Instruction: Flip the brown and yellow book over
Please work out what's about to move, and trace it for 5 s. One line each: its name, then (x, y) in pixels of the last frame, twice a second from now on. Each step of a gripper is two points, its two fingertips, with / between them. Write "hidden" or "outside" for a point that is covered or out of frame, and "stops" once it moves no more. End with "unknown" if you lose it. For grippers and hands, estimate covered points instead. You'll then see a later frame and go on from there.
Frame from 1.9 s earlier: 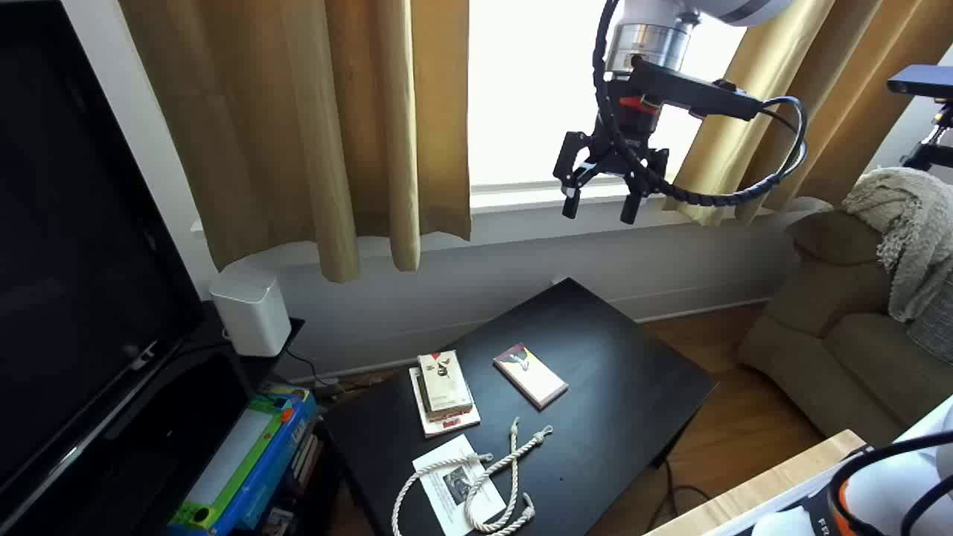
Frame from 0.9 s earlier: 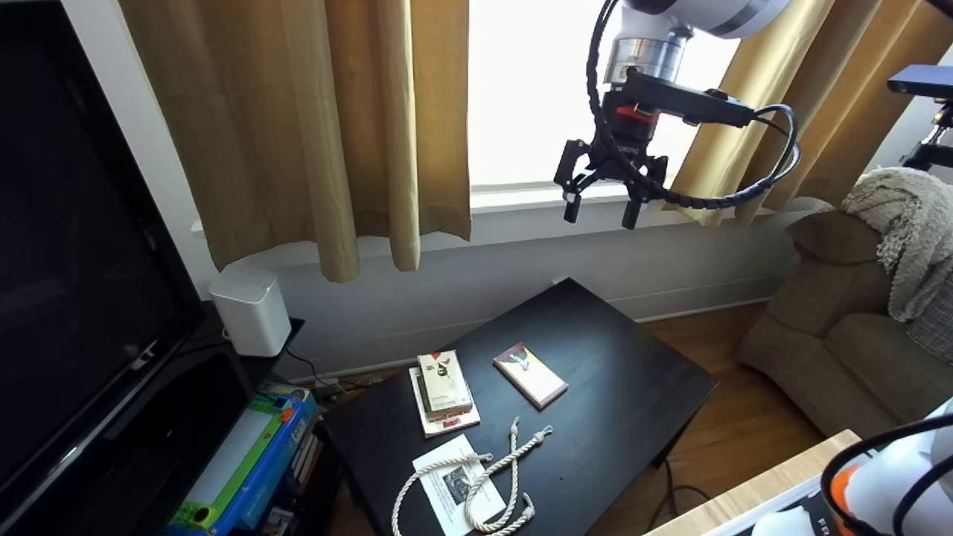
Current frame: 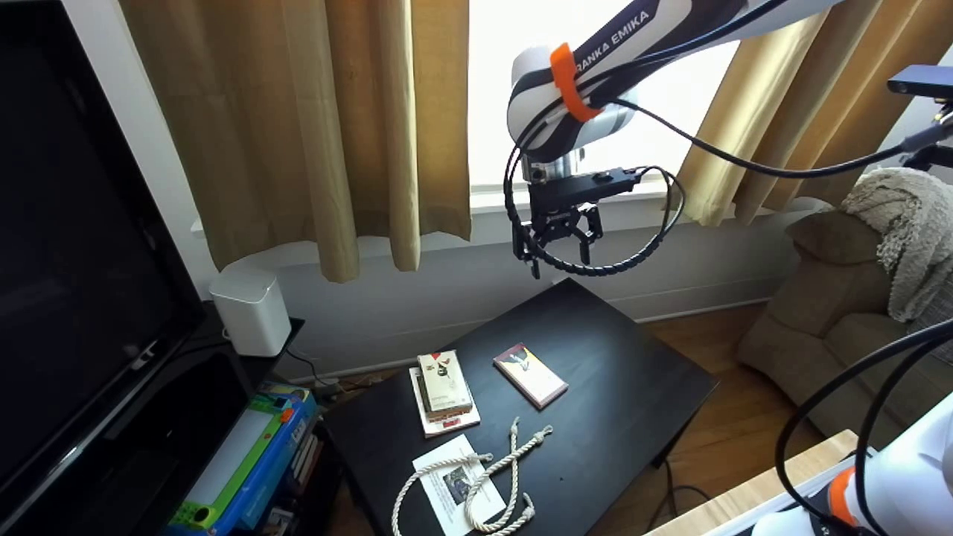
gripper: (584, 263)/(540, 277) (581, 272)/(539, 289) (580, 272)/(540, 293) (563, 288)/(529, 312) (542, 301)/(510, 320) (535, 318)/(505, 335) (536, 320)/(505, 336) (541, 334)/(510, 350) (539, 348)/(510, 365) (538, 357)/(512, 376) (533, 361)/(509, 380)

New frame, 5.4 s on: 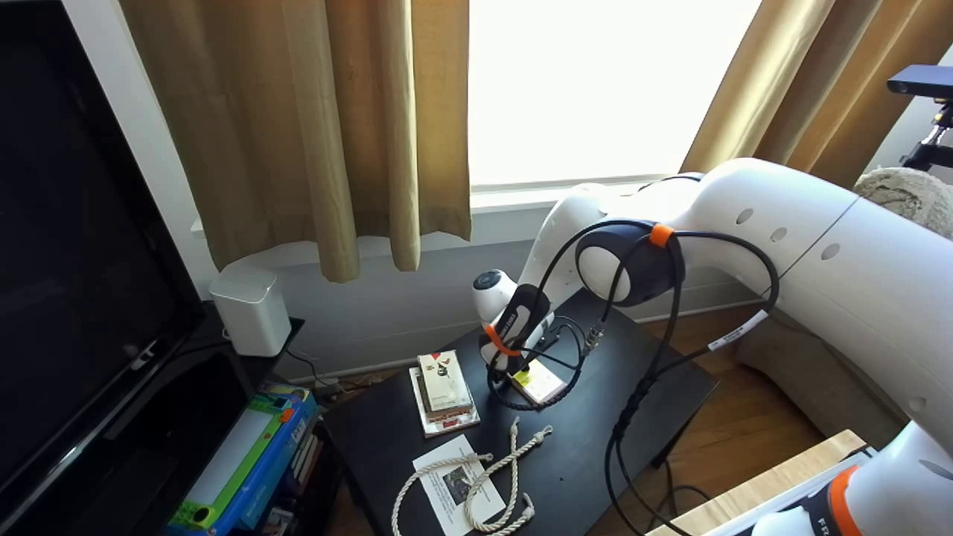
gripper: (526, 367)/(510, 381) (517, 369)/(511, 374) (519, 370)/(518, 371) (517, 350)/(508, 357) (529, 335)/(503, 348) (532, 339)/(502, 347) (530, 341)/(500, 346) (527, 345)/(499, 348) (524, 351)/(502, 352) (522, 353)/(506, 354) (514, 355)/(513, 355)

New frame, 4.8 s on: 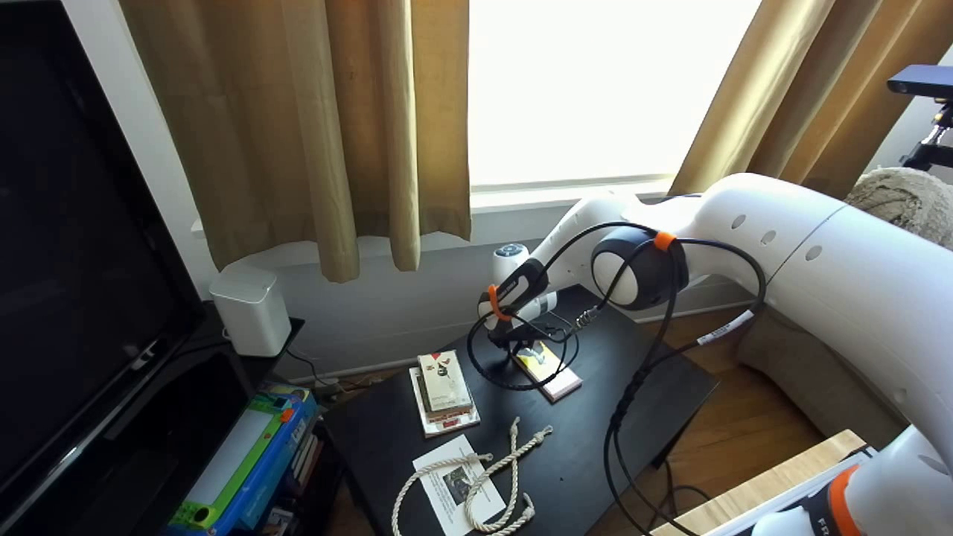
brown and yellow book: (545, 371) (547, 370) (548, 369) (548, 369) (548, 369) (548, 369) (548, 369) (546, 367) (538, 366) (527, 367) (525, 362)
gripper: (516, 354)/(511, 355) (515, 355)/(513, 355) (515, 351)/(513, 351) (525, 346)/(513, 347) (540, 347)/(511, 349) (540, 351)/(513, 352) (530, 350)/(519, 350) (527, 349)/(521, 349) (516, 342)/(512, 343) (507, 341)/(502, 342) (517, 333)/(513, 334)

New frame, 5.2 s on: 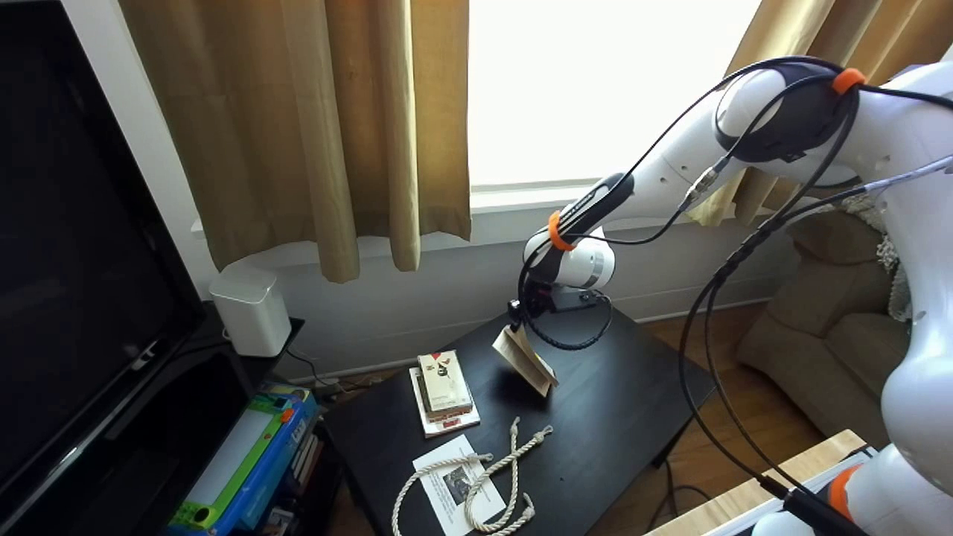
brown and yellow book: (524, 360) (524, 356) (524, 353) (526, 357) (526, 371) (527, 371) (534, 376) (541, 381) (540, 389) stops
gripper: (518, 329)/(515, 330) (526, 325)/(523, 325) (520, 322)/(517, 322) (525, 328)/(523, 327) (527, 340)/(526, 339) (531, 340)/(531, 339) (542, 344)/(541, 342) (547, 350)/(546, 349) (555, 346)/(548, 344) (555, 336)/(536, 332) (546, 333)/(520, 333)

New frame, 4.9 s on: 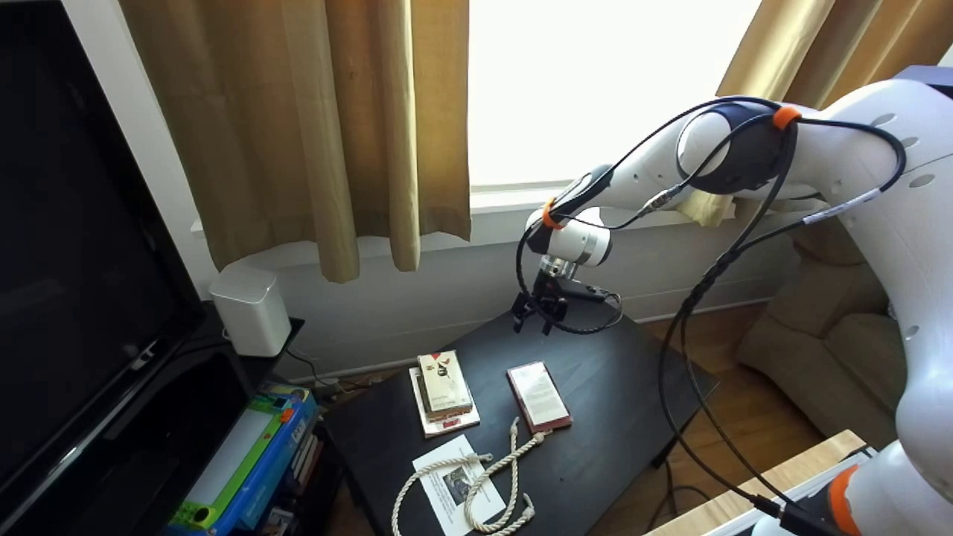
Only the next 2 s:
gripper: (545, 334)/(520, 332) (552, 329)/(522, 335) (555, 319)/(524, 331) (561, 312)/(528, 325) (563, 312)/(530, 324)

